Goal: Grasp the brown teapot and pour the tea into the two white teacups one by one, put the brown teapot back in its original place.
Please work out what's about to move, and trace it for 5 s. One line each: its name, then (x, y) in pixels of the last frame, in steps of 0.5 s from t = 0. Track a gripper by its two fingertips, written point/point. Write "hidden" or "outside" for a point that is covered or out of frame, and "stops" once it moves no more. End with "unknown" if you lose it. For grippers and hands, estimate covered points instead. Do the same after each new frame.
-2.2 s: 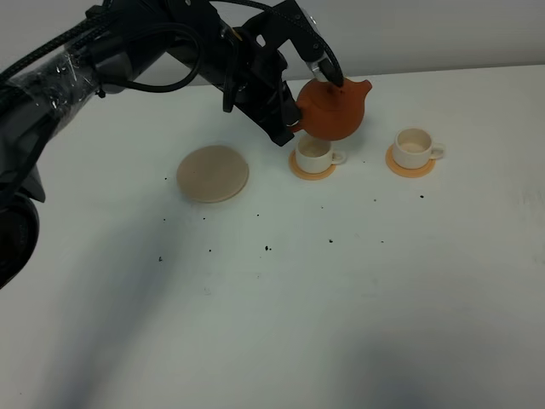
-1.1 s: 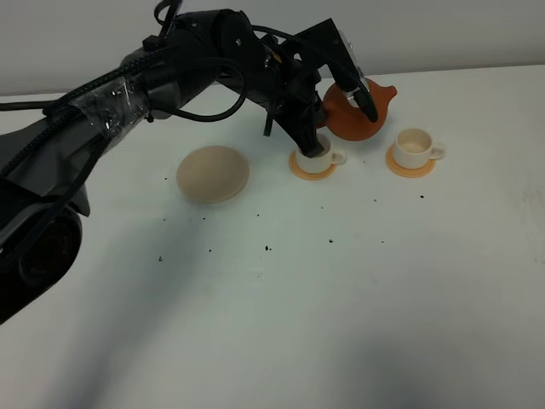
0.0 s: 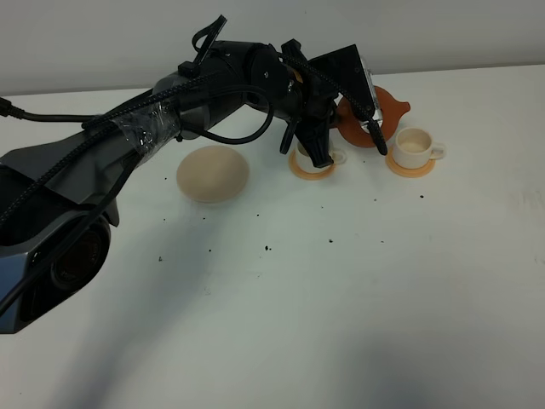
brown teapot: (368, 117) (368, 112) (368, 108) (369, 108) (370, 109) (369, 110) (367, 111) (364, 112) (366, 110) (370, 107) (372, 105)
black robot gripper: (337, 122)/(333, 114) (337, 116)/(333, 108) (337, 110)/(333, 103) (338, 109)/(334, 101) (339, 108)/(335, 101) (339, 108)/(336, 100) (336, 107)/(333, 99) (334, 106)/(331, 98) (336, 102)/(333, 94) (342, 96)/(338, 89) (345, 93)/(341, 85)

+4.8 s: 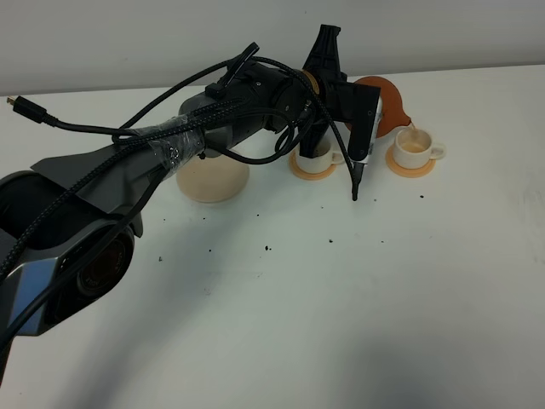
brown teapot: (372, 106) (371, 104) (371, 104) (373, 100) (373, 99) (373, 98) (373, 98) (373, 98) (375, 95) (375, 97) (375, 99)
black robot gripper: (345, 94)/(341, 86) (345, 90)/(341, 83) (346, 88)/(342, 80) (349, 84)/(346, 76) (350, 82)/(347, 74) (351, 81)/(347, 73) (351, 81)/(347, 73) (352, 81)/(349, 73) (353, 78)/(350, 70) (352, 80)/(349, 72) (349, 85)/(345, 78)

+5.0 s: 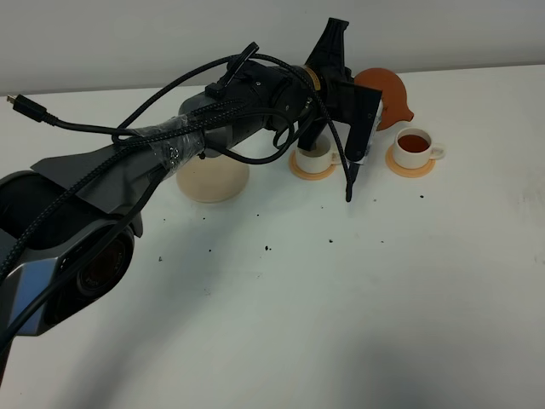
brown teapot: (376, 99) (373, 102) (366, 105) (363, 101) (360, 97) (339, 102) (296, 119) (262, 133) (266, 132) (268, 131) (267, 128)
black robot gripper: (349, 84)/(346, 77) (343, 95)/(339, 87) (336, 109)/(331, 101) (334, 111)/(329, 104) (332, 113)/(327, 106) (312, 121)/(306, 114) (269, 136)/(263, 128) (235, 146)/(230, 139) (237, 140)/(233, 133) (239, 134)/(235, 126) (237, 127)/(234, 119)

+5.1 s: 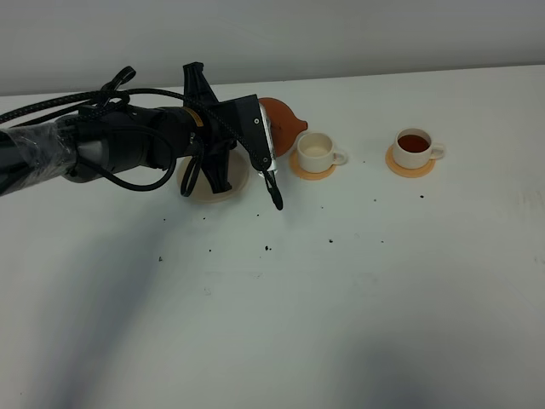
brown teapot: (267, 127) (268, 124) (270, 123) (272, 122) (274, 121) (276, 115) (276, 111) (276, 107) (278, 105) (281, 106) (283, 106)
black robot gripper: (237, 125)/(233, 118) (239, 117)/(236, 109) (242, 115)/(238, 107) (244, 113)/(240, 105) (246, 110)/(243, 102) (250, 103)/(246, 95) (251, 98)/(248, 90) (252, 93)/(249, 86) (255, 91)/(251, 84) (258, 92)/(254, 84) (259, 91)/(256, 84)

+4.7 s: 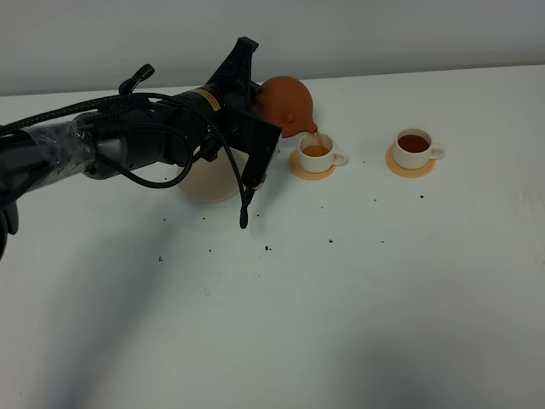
brown teapot: (283, 107) (282, 106) (282, 105) (283, 104) (282, 102) (282, 101) (282, 101) (282, 101) (283, 107) (274, 97) (235, 97)
black robot gripper: (259, 92)/(255, 84) (259, 91)/(256, 83) (260, 90)/(256, 82) (260, 88)/(256, 81) (260, 86)/(257, 79) (261, 86)/(257, 78) (261, 86)/(257, 78) (261, 86)/(257, 78) (259, 92)/(256, 85) (246, 88)/(243, 80) (205, 104)/(200, 97)

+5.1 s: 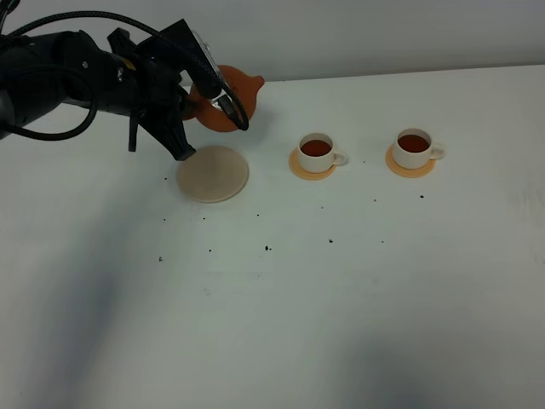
brown teapot: (224, 99) (204, 127) (207, 158) (207, 163) stops
black robot gripper: (192, 111)/(187, 103) (181, 147)/(173, 141) (185, 179)/(177, 174) (185, 186)/(177, 180) (185, 188)/(175, 181) (139, 243)/(122, 236) (81, 306)/(58, 298) outside outside outside outside

